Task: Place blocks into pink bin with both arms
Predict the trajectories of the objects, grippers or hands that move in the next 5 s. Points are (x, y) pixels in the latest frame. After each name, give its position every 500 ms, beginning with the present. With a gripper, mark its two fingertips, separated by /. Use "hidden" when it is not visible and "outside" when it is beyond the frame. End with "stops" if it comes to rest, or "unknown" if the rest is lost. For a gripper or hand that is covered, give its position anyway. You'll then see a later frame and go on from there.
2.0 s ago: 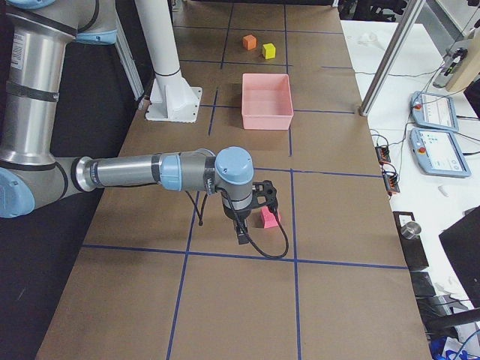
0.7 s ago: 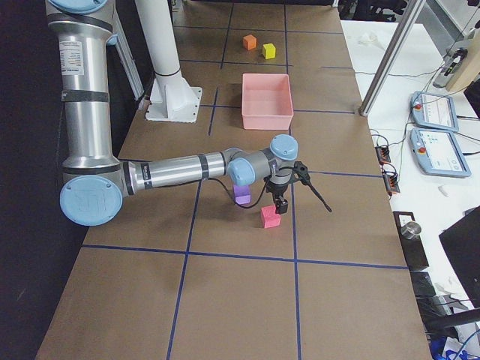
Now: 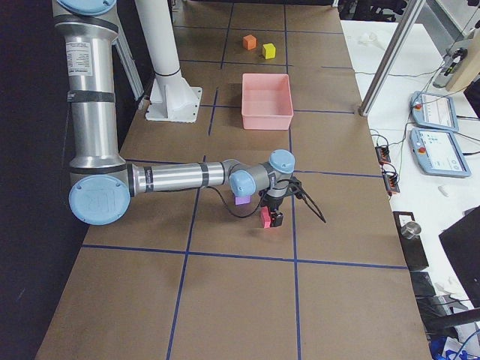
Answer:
red block: (271, 217) (271, 216) (272, 186) (274, 138) (273, 102) (265, 94) (262, 90) (262, 90) (262, 90) hidden hidden
robot's left gripper: outside outside outside outside outside outside (267, 1)/(268, 7) (268, 23)/(273, 29) (269, 37)/(275, 44) (265, 44)/(270, 52) (264, 48)/(267, 54)
robot's right gripper: (262, 208)/(271, 226) (264, 209)/(271, 223) (275, 189)/(281, 201) (283, 135)/(285, 146) (268, 90)/(267, 98) (257, 75)/(254, 87) (267, 78)/(266, 91) (285, 98)/(289, 112) (297, 117)/(305, 132) (297, 121)/(305, 136) (296, 122)/(305, 137)

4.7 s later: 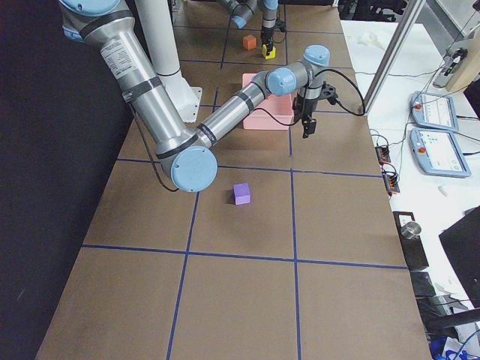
purple block: (241, 193) (241, 193) (241, 193) (241, 193) (241, 193) (241, 193) (241, 193) (241, 193) (243, 189) (250, 168) (256, 149)
yellow block: (269, 51) (277, 48) (285, 45) (283, 58) (274, 80) (266, 102) (267, 105) stops
robot's left gripper: (263, 46)/(268, 54) (266, 47)/(269, 52) (281, 44)/(284, 47) (288, 46)/(292, 49) (276, 66)/(279, 70) (263, 74)/(267, 82) (262, 75)/(265, 83) (262, 75)/(265, 83) (262, 75)/(265, 83) (260, 67)/(261, 76) (267, 45)/(263, 53)
robot's right gripper: (296, 122)/(305, 137) (296, 122)/(304, 137) (291, 129)/(300, 145) (279, 153)/(288, 171) (261, 174)/(271, 193) (248, 179)/(255, 199) (243, 173)/(248, 191) (238, 183)/(243, 200) (235, 187)/(241, 204) (238, 176)/(242, 188) (253, 143)/(255, 154)

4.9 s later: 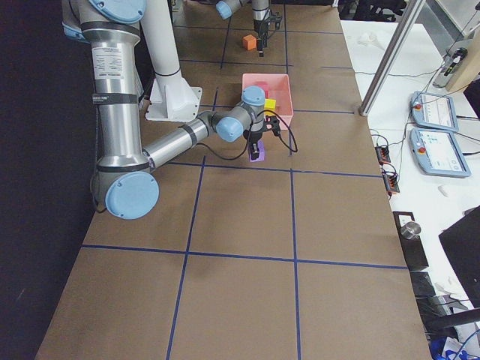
purple block: (257, 151) (255, 136) (253, 121) (251, 110) stops
robot's left gripper: (265, 49)/(263, 58) (271, 25)/(265, 33) (265, 15)/(258, 22) (258, 16)/(251, 23) (261, 27)/(252, 32) (256, 35)/(247, 39) (254, 36)/(245, 40) (254, 36)/(245, 41) (253, 38)/(244, 42) (251, 41)/(243, 45) (250, 43)/(244, 45)
robot's right gripper: (250, 150)/(253, 161) (261, 108)/(261, 118) (253, 88)/(251, 96) (250, 83)/(246, 96) (247, 86)/(244, 98) (247, 88)/(244, 101) (247, 89)/(244, 101) (247, 89)/(244, 102) (247, 90)/(244, 103) (247, 91)/(244, 104) (250, 89)/(247, 101)

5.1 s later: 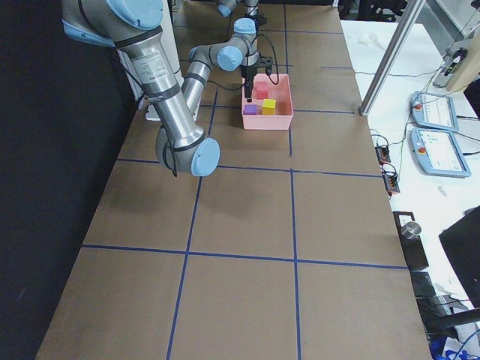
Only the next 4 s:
orange block: hidden hidden hidden (256, 80) (253, 99) stops
robot's left gripper: (251, 42)/(245, 45) (268, 42)/(263, 46) (273, 50)/(270, 55) (259, 69)/(256, 77) (259, 58)/(255, 67) (273, 35)/(266, 43) (273, 1)/(269, 9) outside outside
robot's right gripper: (251, 88)/(249, 101) (262, 95)/(263, 109) (270, 120)/(278, 136) (267, 147)/(278, 164) (255, 166)/(267, 185) (237, 195)/(247, 217) (232, 210)/(238, 235) (234, 207)/(239, 233) (235, 206)/(240, 231)

